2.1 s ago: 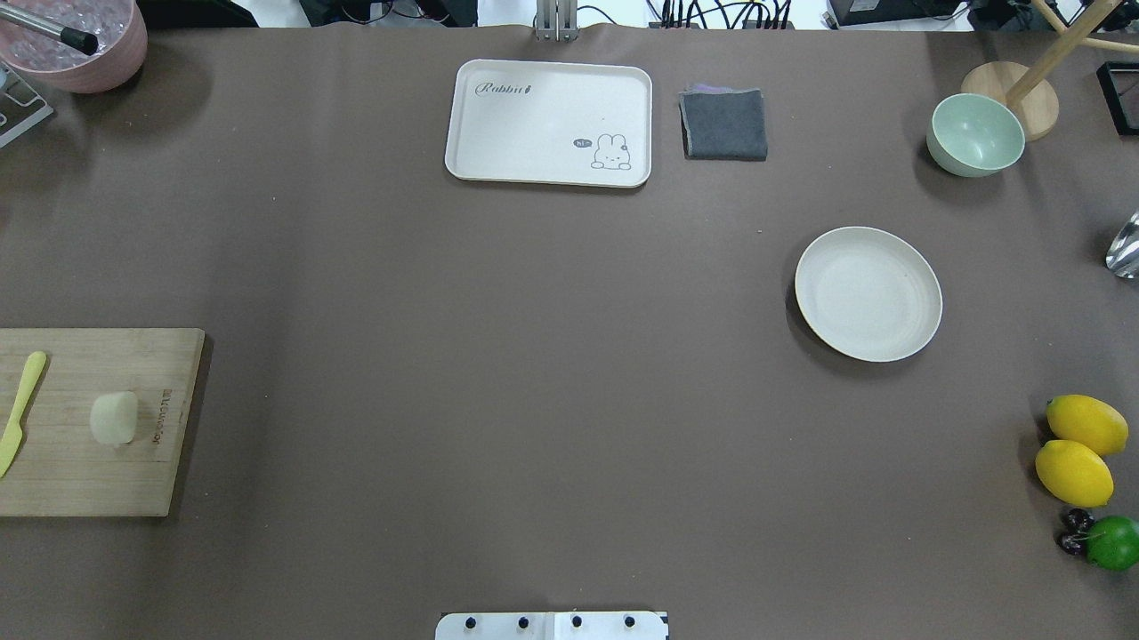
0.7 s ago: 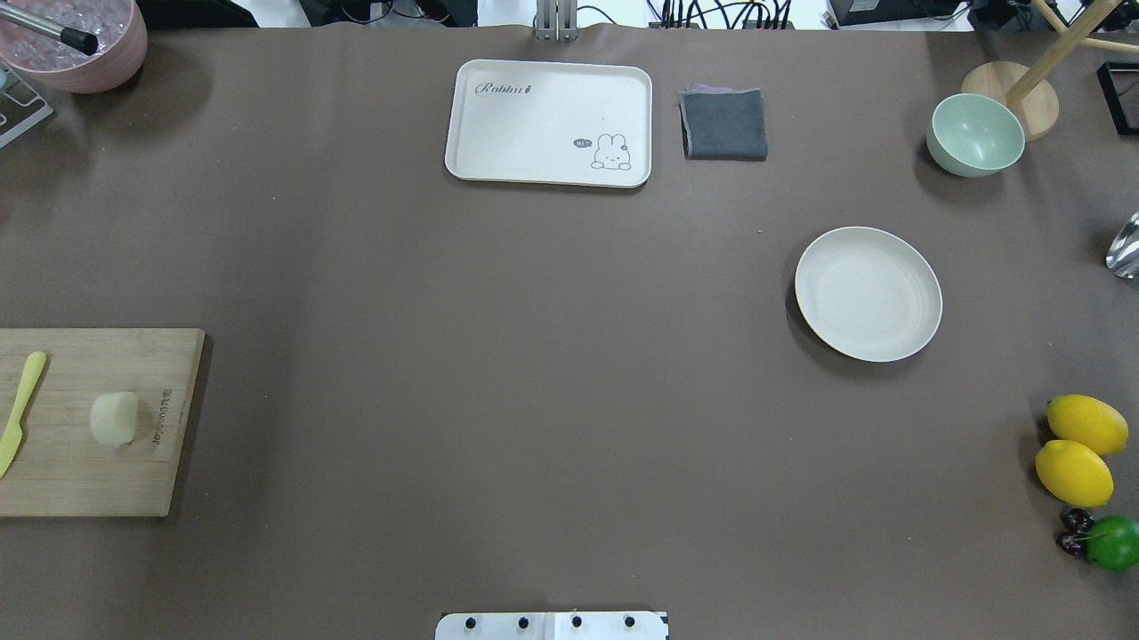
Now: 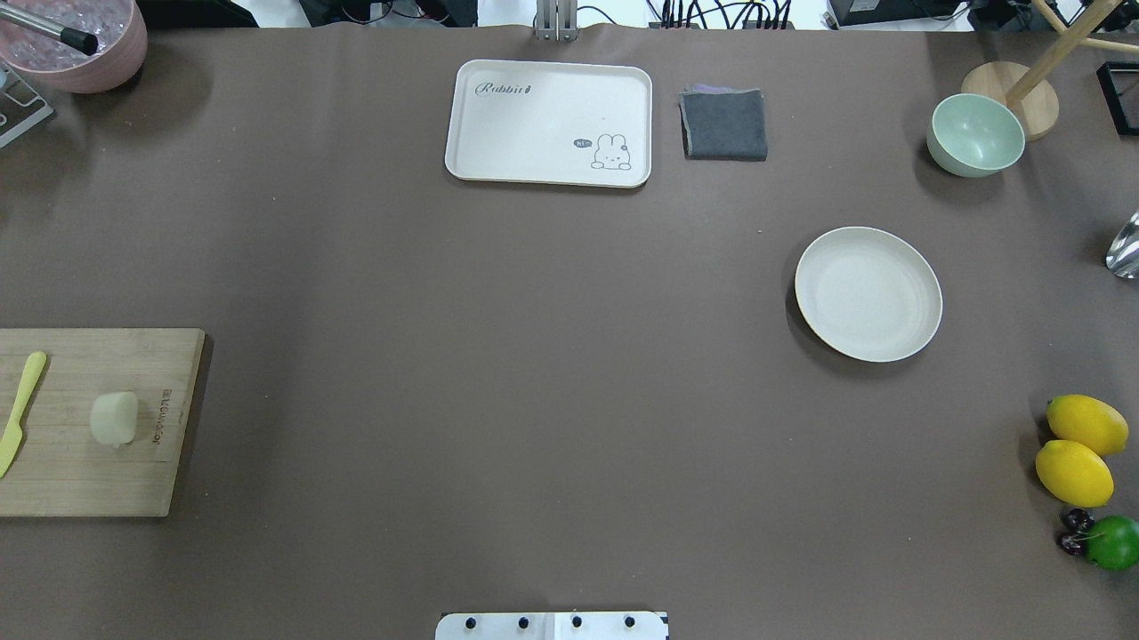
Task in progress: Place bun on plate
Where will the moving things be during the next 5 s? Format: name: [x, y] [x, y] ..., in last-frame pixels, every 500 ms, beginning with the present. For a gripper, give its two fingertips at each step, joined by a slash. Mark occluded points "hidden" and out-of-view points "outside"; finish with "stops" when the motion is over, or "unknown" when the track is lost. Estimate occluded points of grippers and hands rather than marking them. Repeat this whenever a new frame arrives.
round white plate: [868, 293] [868, 293] [868, 293] [868, 293] [868, 293] [863, 306] [849, 314] [781, 288] [679, 277] [596, 311] [514, 346]
robot's right gripper: outside [1104, 311]/outside [949, 298]/[1009, 307] [914, 303]/[964, 312] [912, 316]/[953, 323] [914, 324]/[943, 329] [913, 321]/[919, 322] [863, 298]/[866, 300] [719, 308]/[722, 310] [591, 369]/[594, 371] [560, 382]/[564, 385]

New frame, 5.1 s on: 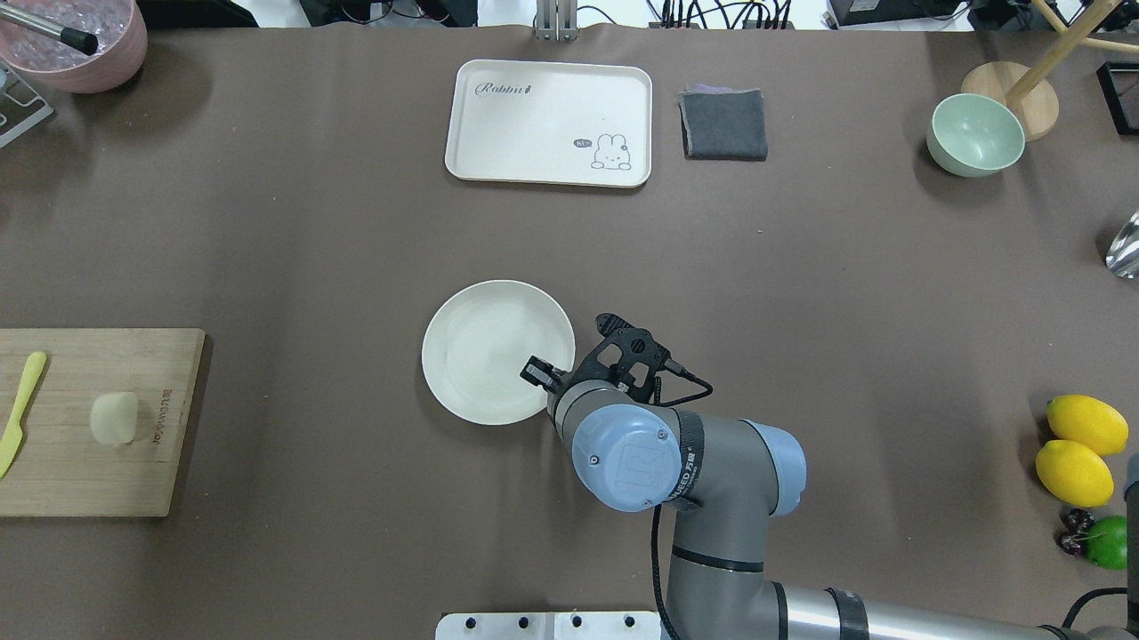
pale steamed bun: [114, 418] [114, 418] [114, 418] [114, 418] [114, 418] [114, 418] [115, 418] [120, 416] [182, 390] [317, 348] [385, 353]
robot's left gripper: outside outside outside [4, 320]/[74, 325] [63, 372]/[130, 379] [74, 394]/[137, 399] [92, 412]/[138, 416] [115, 415]/[132, 417] [164, 393]/[178, 394] [334, 342]/[348, 340] [474, 346]/[489, 344]
robot's right gripper: [558, 377]/[567, 383] [581, 313]/[643, 343] [778, 231]/[853, 251] [1088, 235]/outside outside outside outside outside outside outside outside

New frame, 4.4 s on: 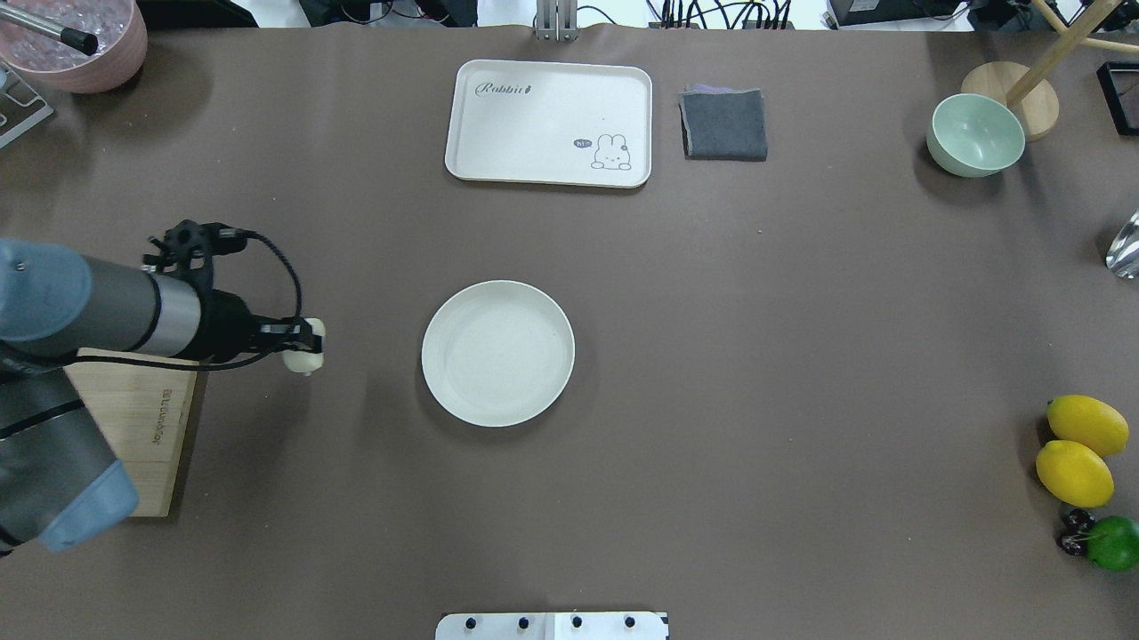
pale steamed bun: [304, 347] [372, 352] [441, 357] [509, 363] stops
robot's left gripper: [298, 347]/[311, 347] [460, 342]/[475, 339] [481, 355]/[510, 350] [464, 349]/[519, 340] [386, 291]/[453, 279] [112, 167]/[197, 177] outside outside outside outside outside

